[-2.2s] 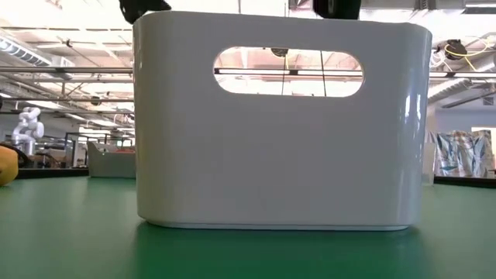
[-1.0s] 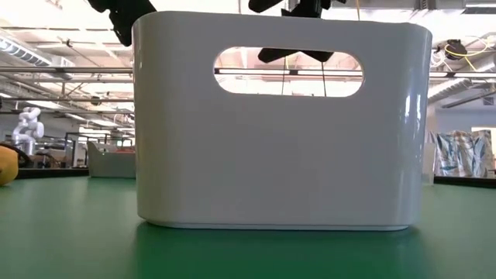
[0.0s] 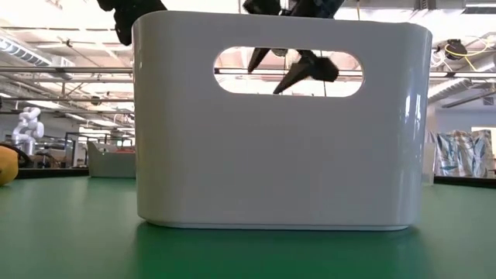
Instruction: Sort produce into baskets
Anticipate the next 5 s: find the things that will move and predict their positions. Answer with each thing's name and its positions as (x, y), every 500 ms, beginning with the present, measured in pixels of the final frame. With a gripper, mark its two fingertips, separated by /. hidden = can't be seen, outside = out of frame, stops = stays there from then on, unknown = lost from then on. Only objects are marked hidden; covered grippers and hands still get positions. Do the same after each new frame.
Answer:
left gripper: (167, 64)/(174, 63) (167, 64)/(174, 63) (166, 65)/(173, 63) (164, 65)/(172, 63) (163, 65)/(171, 64) (161, 66)/(169, 64) (160, 67)/(167, 65) (162, 68)/(170, 66) (167, 69)/(174, 67) (186, 65)/(194, 64) (181, 71)/(189, 70)
right gripper: (249, 73)/(274, 94) (255, 100)/(281, 123) (259, 124)/(287, 143) (263, 148)/(293, 161) (267, 172)/(298, 178) (272, 173)/(295, 178) (274, 172)/(292, 176) (292, 152)/(309, 155) (323, 128)/(340, 130) (329, 146)/(346, 148) (331, 155)/(356, 157)

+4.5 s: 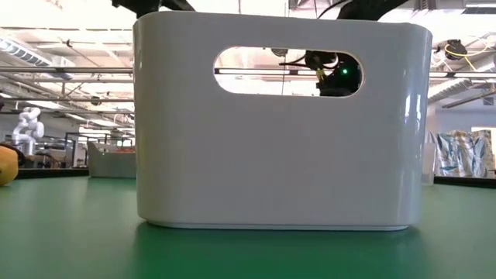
left gripper: (188, 65)/(195, 64) (181, 72)/(188, 70) (171, 79)/(179, 77) (162, 85)/(169, 84) (159, 86)/(167, 84) (158, 86)/(165, 84) (156, 85)/(164, 84) (155, 85)/(163, 84) (156, 85)/(164, 84) (163, 83)/(171, 81) (180, 78)/(187, 76)
right gripper: (329, 147)/(346, 150) (331, 155)/(357, 158) (312, 148)/(342, 151) (288, 139)/(323, 142) (279, 148)/(314, 151) (272, 160)/(307, 163) (264, 172)/(299, 175) (266, 176)/(292, 179) (273, 167)/(294, 170) (301, 134)/(321, 135) (346, 114)/(363, 112)

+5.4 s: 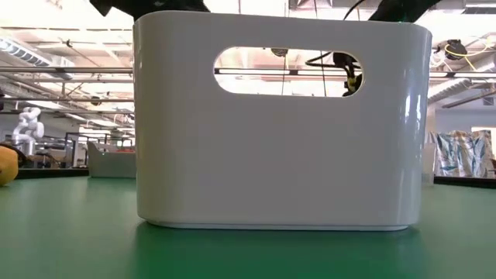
left gripper: (183, 82)/(191, 81) (184, 82)/(192, 81) (166, 87)/(173, 85) (133, 95)/(140, 93) (102, 98)/(107, 97) outside outside outside outside outside outside
right gripper: (359, 149)/(378, 149) (355, 157)/(389, 157) (324, 102)/(357, 109) (258, 26)/(317, 46) (243, 19)/(338, 8) outside outside outside outside outside outside

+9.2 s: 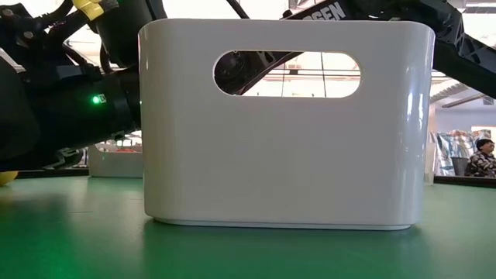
yellow lemon: hidden hidden hidden (248, 97) (298, 96) hidden hidden hidden hidden hidden hidden
left gripper: outside outside outside (62, 47)/(67, 44) (73, 47)/(78, 44) (114, 43)/(120, 39) (168, 42)/(173, 38) (171, 44)/(177, 40) (169, 50)/(175, 47) (174, 48)/(179, 44) (181, 42)/(186, 38)
right gripper: outside outside outside (236, 105)/(254, 104) (301, 108)/(316, 106) (344, 128)/(359, 127) (353, 149)/(372, 149) (347, 144)/(377, 144) (355, 104)/(388, 105) (418, 103)/(447, 108) (488, 128)/(494, 136)

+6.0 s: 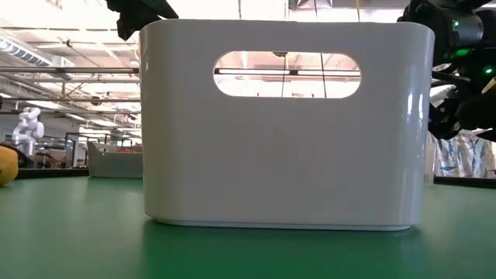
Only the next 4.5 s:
left gripper: (184, 36)/(190, 33) (184, 36)/(190, 33) (184, 36)/(190, 33) (182, 40)/(188, 36) (164, 57)/(169, 51) (135, 73)/(141, 62) (77, 79)/(92, 68) (27, 115)/(26, 107) (19, 140)/(0, 135) (22, 160)/(0, 158)
right gripper: outside outside (411, 115)/(425, 109) (360, 121)/(375, 120) (356, 146)/(373, 146) (350, 154)/(376, 154) (340, 135)/(368, 137) (326, 104)/(344, 112) (320, 91)/(332, 101) (318, 90)/(330, 100)

